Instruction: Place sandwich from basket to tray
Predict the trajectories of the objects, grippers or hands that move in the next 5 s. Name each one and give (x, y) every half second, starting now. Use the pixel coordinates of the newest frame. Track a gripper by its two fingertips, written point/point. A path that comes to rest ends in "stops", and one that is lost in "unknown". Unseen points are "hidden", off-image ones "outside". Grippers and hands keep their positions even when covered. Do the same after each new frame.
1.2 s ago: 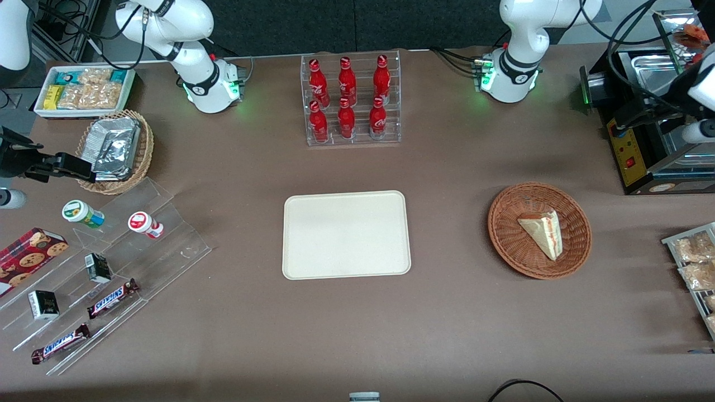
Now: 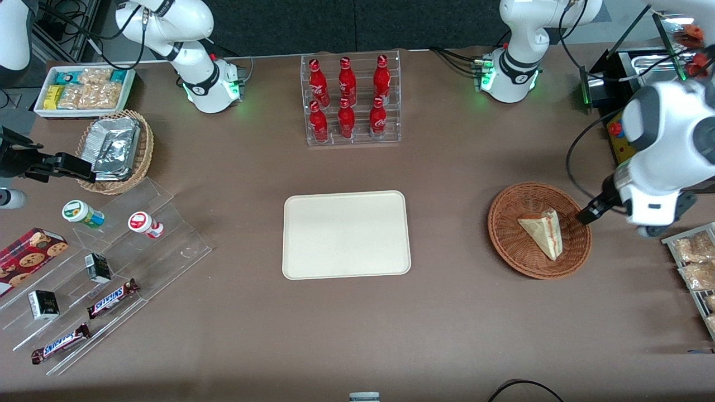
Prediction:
triangular sandwich: (543, 232) (543, 232) (543, 232) (544, 230) (545, 227) (527, 221) (481, 213) (416, 227) (379, 234) (368, 233) (365, 231)
gripper: (580, 217)/(605, 194) (553, 229)/(575, 208) (540, 230)/(561, 210) (537, 227)/(556, 211) (546, 224)/(552, 218) (541, 199)/(545, 196) (490, 187)/(496, 185) (410, 206)/(416, 204) (373, 217)/(378, 216) (366, 219)/(371, 219) (355, 223)/(378, 219)

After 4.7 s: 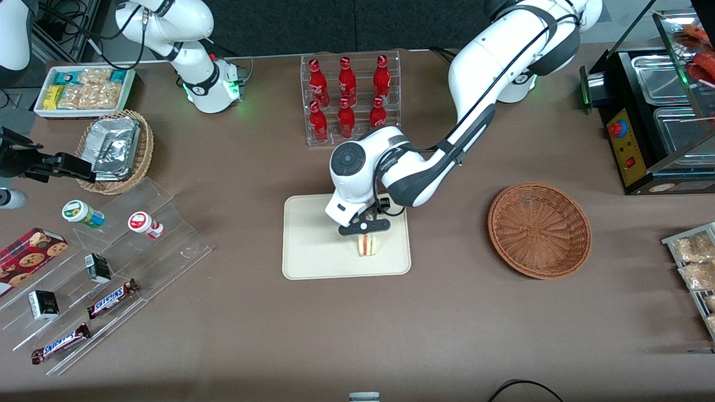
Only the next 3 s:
gripper: (361, 219)/(373, 217) (361, 226)/(393, 218) (427, 217)/(463, 198) (506, 198)/(547, 179) (581, 174)/(628, 162) (641, 140)/(690, 135) (648, 112)/(695, 111)

